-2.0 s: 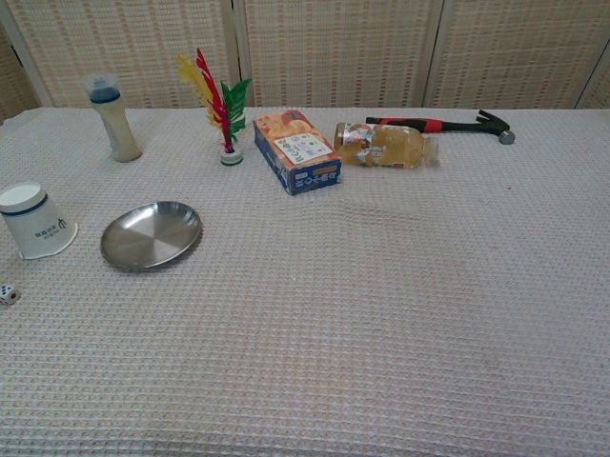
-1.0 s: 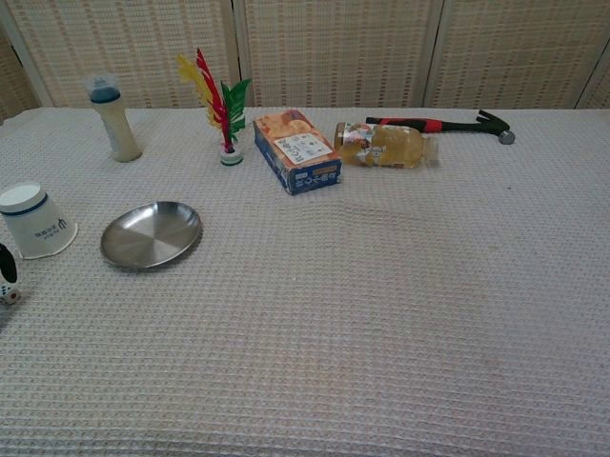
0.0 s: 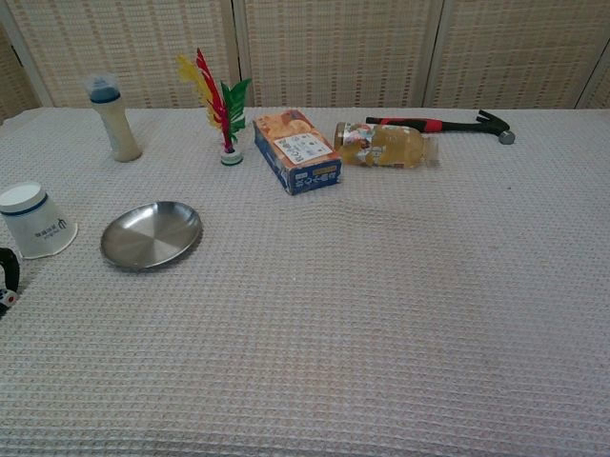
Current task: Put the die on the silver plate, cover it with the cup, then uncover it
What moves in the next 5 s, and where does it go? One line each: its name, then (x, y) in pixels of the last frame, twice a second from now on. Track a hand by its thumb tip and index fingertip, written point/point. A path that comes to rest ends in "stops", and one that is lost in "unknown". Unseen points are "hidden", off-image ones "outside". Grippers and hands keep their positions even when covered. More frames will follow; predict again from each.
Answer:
small white die: (7, 298) (69, 254) (124, 226) (149, 237) (141, 249) stops
white paper cup with blue stripe: (36, 221) (36, 221) (36, 221) (36, 221) (36, 221) (37, 221) (39, 219) (45, 215) (45, 208) (56, 180) (122, 192)
silver robot hand with black fingers: (5, 307)/(12, 289) (68, 262)/(74, 246) (123, 233)/(129, 218) (132, 216)/(156, 169) (67, 189)/(93, 124) (7, 213)/(37, 150) (18, 215)/(44, 177) (27, 211)/(53, 176) (26, 203)/(49, 169) (34, 176)/(52, 139) (102, 187)/(124, 149)

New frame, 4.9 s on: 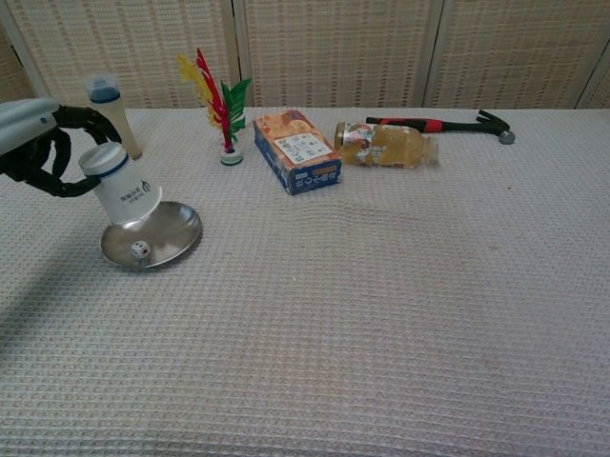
white paper cup with blue stripe: (120, 185) (132, 221) (133, 210) (138, 224) (127, 215) (141, 216) (143, 224) (131, 213) (134, 222) (90, 206) (41, 226)
silver robot hand with black fingers: (99, 180)/(121, 142) (113, 216)/(137, 180) (116, 208)/(137, 172) (119, 218)/(142, 183) (110, 211)/(132, 176) (122, 213)/(146, 177) (124, 218)/(150, 183) (114, 209)/(137, 175) (114, 215)/(140, 180) (70, 201)/(94, 165) (20, 220)/(46, 184)

